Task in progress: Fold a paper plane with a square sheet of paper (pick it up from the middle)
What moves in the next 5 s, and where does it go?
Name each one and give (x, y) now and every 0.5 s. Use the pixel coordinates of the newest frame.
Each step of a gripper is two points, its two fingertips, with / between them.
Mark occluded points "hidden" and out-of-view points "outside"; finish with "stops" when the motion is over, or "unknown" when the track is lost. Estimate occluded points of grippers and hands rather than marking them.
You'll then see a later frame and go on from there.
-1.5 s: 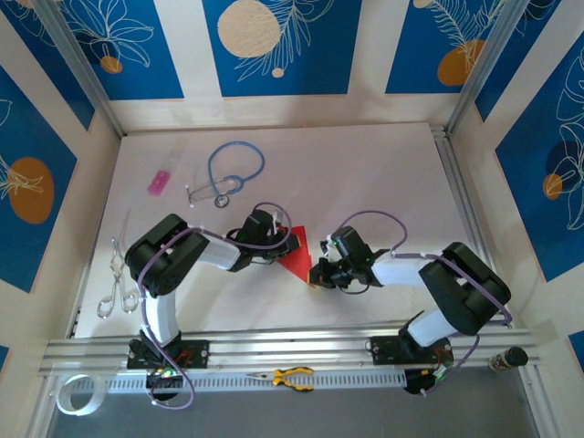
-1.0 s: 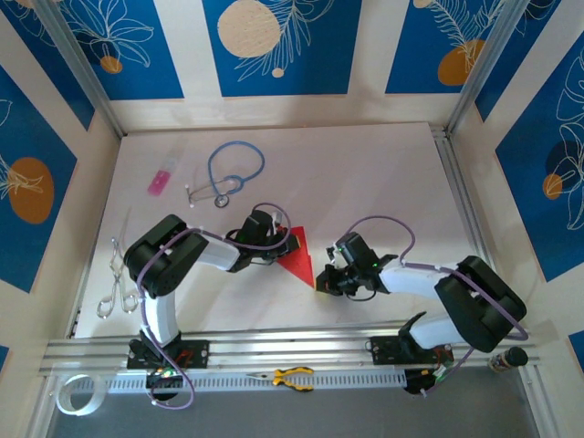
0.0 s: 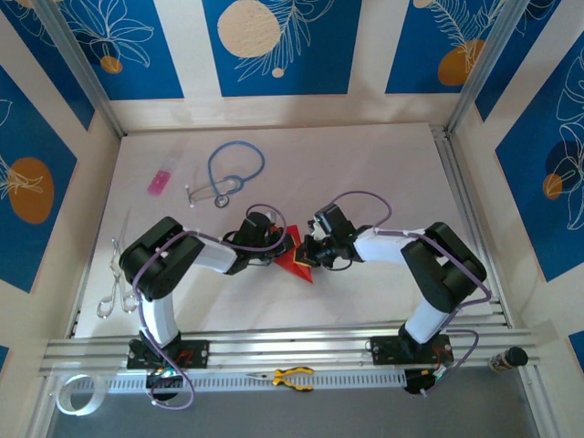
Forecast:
robot's left gripper: (292, 243)/(293, 243) (291, 244)/(292, 243) (295, 251)/(296, 251) (292, 249)/(293, 249) (279, 235)/(280, 235) (270, 227)/(270, 226) (272, 217)/(274, 217) (279, 237)/(280, 237) stops
robot's right gripper: (296, 260)/(297, 260) (299, 263)/(299, 263) (300, 262)/(300, 263) (300, 263)/(300, 263) (299, 263)/(300, 263) (299, 263)/(299, 263) (299, 263)/(299, 263) (299, 263)/(299, 263) (285, 250)/(285, 250) (294, 266)/(295, 266) (305, 274)/(306, 275)

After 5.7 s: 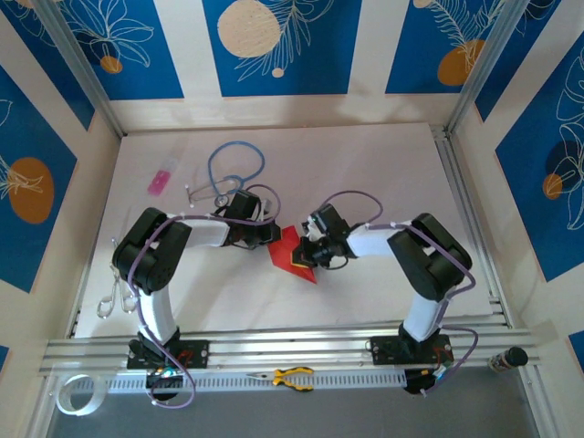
red folded paper: (289, 251) (290, 251) (290, 251) (290, 251) (290, 251) (290, 251) (303, 237) (323, 219) (326, 221) (308, 235) (299, 241)
robot's left gripper: (279, 237)/(280, 237) (279, 238)/(280, 238) (279, 238)/(280, 238) (279, 238)/(280, 237) (279, 238)/(280, 237) (279, 237)/(280, 237) (270, 227)/(279, 224) (239, 217)/(258, 216) (207, 225)/(236, 223) (181, 230)/(214, 221) (194, 231)/(225, 224)
robot's right gripper: (293, 262)/(294, 262) (318, 284)/(318, 284) (317, 277)/(322, 280) (314, 280)/(319, 283) (310, 274)/(315, 277) (310, 270)/(312, 271) (319, 267)/(319, 267) (339, 243)/(340, 243) (347, 237)/(347, 237) (315, 256)/(316, 255) (292, 267)/(297, 263)

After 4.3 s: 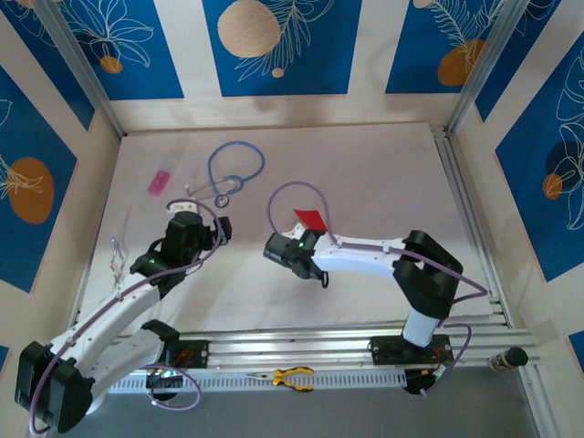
red folded paper: (311, 233) (302, 239) (294, 244) (287, 250) (288, 252) (289, 254) stops
robot's left gripper: (188, 227)/(221, 221) (184, 231)/(217, 223) (213, 233)/(238, 229) (235, 237)/(249, 233) (256, 235)/(262, 232) (278, 236)/(282, 234) (277, 244)/(280, 242) stops
robot's right gripper: (326, 249)/(327, 248) (298, 268)/(302, 263) (293, 258)/(296, 257) (288, 257)/(289, 257) (287, 266)/(289, 266) (285, 267)/(287, 267) (285, 263)/(291, 266) (313, 250)/(319, 253) (311, 254)/(316, 258) (310, 249)/(316, 253) (304, 244)/(308, 247)

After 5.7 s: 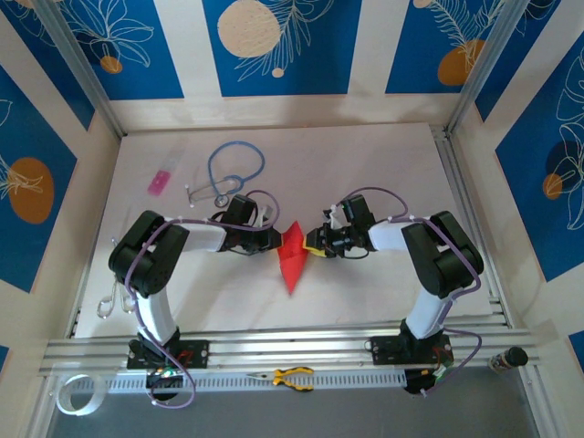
robot's left gripper: (281, 245)/(283, 245) (281, 245)/(283, 245) (283, 242)/(286, 241) (285, 234)/(288, 232) (289, 249)/(291, 249) (290, 251)/(290, 251) (290, 251)/(291, 251) (290, 252)/(291, 251) (285, 237)/(294, 238) (292, 261)/(303, 272) (288, 270)/(298, 281)

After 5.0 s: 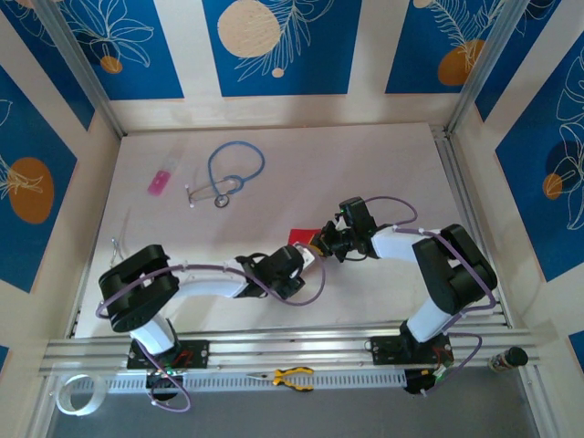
robot's left gripper: (288, 270)/(298, 281) (288, 269)/(293, 275) (288, 268)/(294, 275) (291, 269)/(294, 272) (292, 272)/(293, 273) (298, 272)/(298, 272) (302, 270)/(302, 270) stops
robot's right gripper: (311, 245)/(311, 245) (311, 245)/(311, 245) (311, 245)/(311, 245) (312, 245)/(312, 245) (319, 240)/(325, 246) (337, 244)/(344, 250) (329, 243)/(334, 248) (312, 258)/(313, 258) (310, 252)/(310, 253) stops

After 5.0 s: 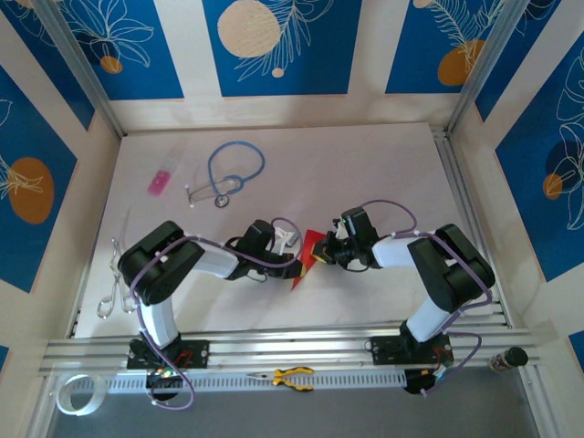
robot's left gripper: (304, 271)/(304, 271) (302, 268)/(303, 268) (302, 268)/(302, 268) (302, 268)/(302, 268) (302, 269)/(302, 269) (301, 269)/(302, 268) (297, 273)/(298, 273) (292, 279)/(293, 279) (291, 280)/(292, 280) (288, 284)/(288, 284) (282, 281)/(282, 281)

